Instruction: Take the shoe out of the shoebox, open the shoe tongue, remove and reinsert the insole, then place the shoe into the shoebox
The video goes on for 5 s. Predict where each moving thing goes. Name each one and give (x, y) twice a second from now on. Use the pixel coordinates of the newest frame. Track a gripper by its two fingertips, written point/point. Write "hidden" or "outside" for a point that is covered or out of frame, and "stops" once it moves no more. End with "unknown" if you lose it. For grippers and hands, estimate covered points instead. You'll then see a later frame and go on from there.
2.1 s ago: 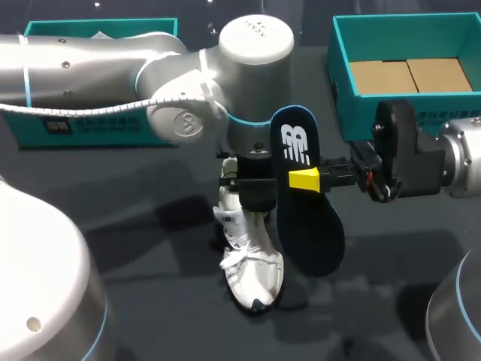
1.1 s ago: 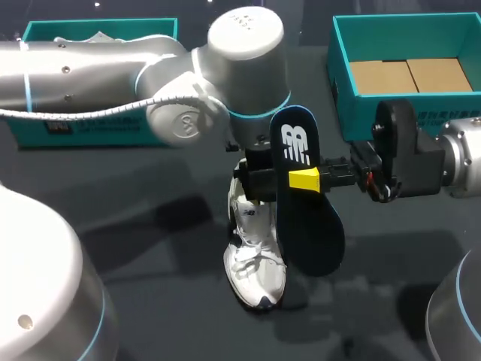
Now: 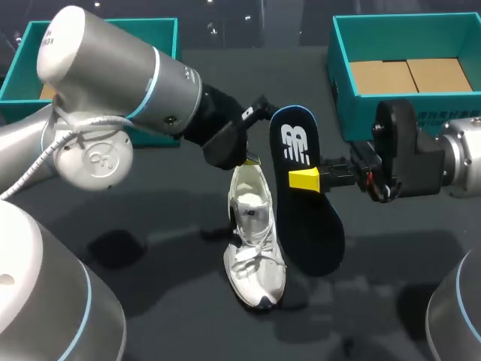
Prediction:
black and blue insole: (307, 194) (307, 194) (307, 194) (324, 178) (318, 160) (318, 148) (318, 136) (315, 126) (299, 123) (294, 124) (290, 126)
robot's left gripper: (292, 133)/(260, 160) (288, 118)/(263, 149) (280, 96)/(265, 129) (269, 84)/(259, 119) (266, 84)/(256, 119) (266, 84)/(256, 119) (271, 83)/(263, 120) (279, 81)/(271, 118) (285, 92)/(279, 123) (287, 102)/(283, 119) (289, 111)/(287, 116)
robot's right gripper: (287, 181)/(287, 179) (287, 181)/(287, 179) (287, 181)/(287, 179) (306, 155)/(305, 155) (300, 137)/(300, 137) (314, 106)/(313, 107) (307, 96)/(307, 98) (301, 96)/(301, 97) (283, 89)/(283, 91) (278, 92)/(278, 94) (274, 93)/(274, 95)

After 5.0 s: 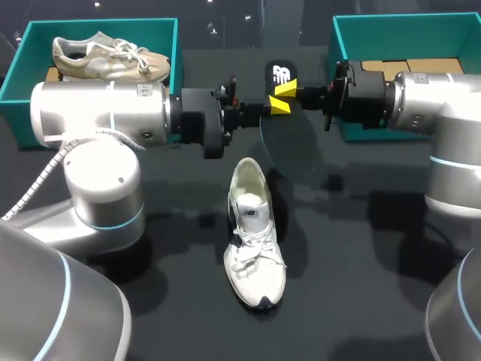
black and blue insole: (290, 126) (280, 119) (256, 124) (246, 115) (242, 109) (240, 95) (235, 87) (227, 82) (226, 85) (231, 95) (235, 102)
robot's left gripper: (289, 111)/(287, 116) (280, 109)/(280, 112) (255, 115)/(255, 117) (242, 114)/(242, 117) (242, 113)/(243, 116) (242, 105)/(242, 108) (237, 101)/(238, 102) (229, 92)/(230, 93) (230, 86)/(230, 86) (232, 88)/(232, 87) (236, 101)/(236, 99)
robot's right gripper: (274, 93)/(274, 95) (274, 88)/(273, 101) (295, 89)/(288, 124) (303, 92)/(296, 127) stops

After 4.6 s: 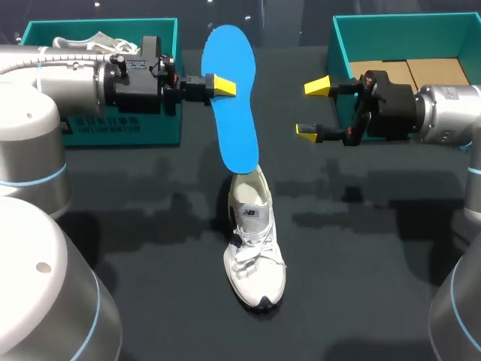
black and blue insole: (232, 97) (236, 104) (239, 110) (242, 116) stops
robot's left gripper: (235, 92)/(235, 91) (237, 104)/(237, 102) (242, 108)/(242, 106) stops
robot's right gripper: (304, 92)/(296, 127) (304, 92)/(296, 127) (304, 87)/(302, 121) (305, 63)/(318, 96) (284, 56)/(316, 83) (241, 65)/(289, 79) (201, 79)/(258, 80) (190, 89)/(247, 80) (187, 84)/(244, 76) (204, 76)/(263, 75) (240, 75)/(297, 83)

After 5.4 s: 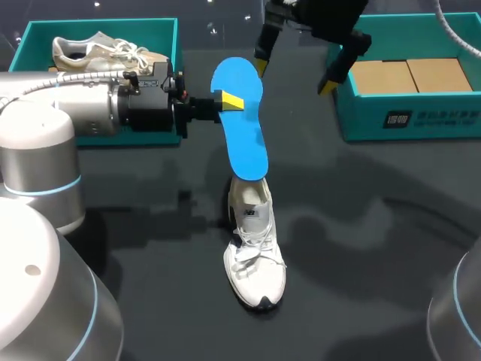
black and blue insole: (242, 116) (242, 116) (242, 116) (239, 111) (236, 107) (225, 95) (218, 86) (215, 83) (213, 83) (213, 98) (219, 117)
robot's left gripper: (243, 108)/(243, 106) (243, 108)/(243, 106) (243, 108)/(243, 106) (243, 108)/(243, 106) (239, 103)/(239, 101) (229, 97)/(229, 97) (220, 95)/(220, 97) (220, 100)/(220, 102) (218, 100)/(218, 103) (216, 105)/(216, 108) (222, 111)/(221, 114)
robot's right gripper: (260, 77)/(313, 93) (271, 88)/(316, 111) (285, 104)/(318, 133) (293, 109)/(308, 143) (301, 112)/(299, 147) (301, 114)/(296, 149) stops

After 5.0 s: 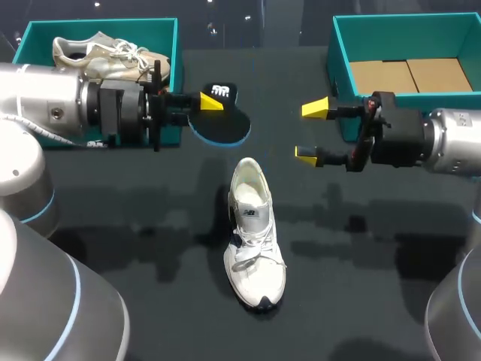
black and blue insole: (219, 117) (226, 119) (232, 121) (238, 120) (240, 121) (241, 120) (249, 121) (257, 121) (263, 122) (264, 121) (263, 117)
robot's left gripper: (222, 111)/(221, 114) (223, 116)/(223, 118) (233, 118)/(232, 120) (239, 112)/(239, 114) (240, 113)/(240, 115) (242, 113)/(242, 115) (232, 107)/(231, 127) (214, 97)/(209, 140) (199, 105)/(191, 153) (200, 110)/(187, 157) (202, 136)/(191, 174)
robot's right gripper: (301, 114)/(295, 150) (292, 111)/(286, 147) (264, 113)/(262, 148) (248, 125)/(247, 142) (240, 127)/(239, 136) (237, 130)/(236, 132) (245, 126)/(245, 128) (255, 125)/(254, 127) (259, 131)/(259, 132) (261, 133)/(261, 134) (263, 136)/(263, 136)

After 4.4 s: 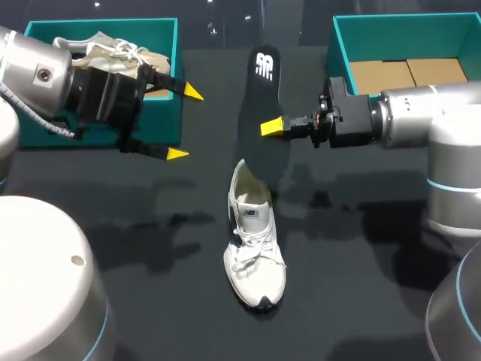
black and blue insole: (264, 122) (263, 118) (262, 114) (259, 115) (255, 120) (251, 124) (251, 126) (251, 129) (252, 132) (254, 136) (253, 141)
robot's left gripper: (199, 104)/(187, 152) (202, 134)/(191, 174) (206, 141)/(198, 180) (205, 160)/(196, 194) (210, 160)/(200, 193) (216, 169)/(208, 202) (220, 174)/(213, 206) (224, 179)/(217, 211) stops
robot's right gripper: (260, 131)/(260, 133) (263, 137)/(263, 137) (264, 135)/(264, 135) (254, 139)/(254, 139) (253, 140)/(253, 140) (248, 149)/(248, 149) (249, 150)/(249, 149) (248, 154)/(248, 153) (248, 157)/(248, 156) (251, 161)/(251, 160) (246, 160)/(246, 160)

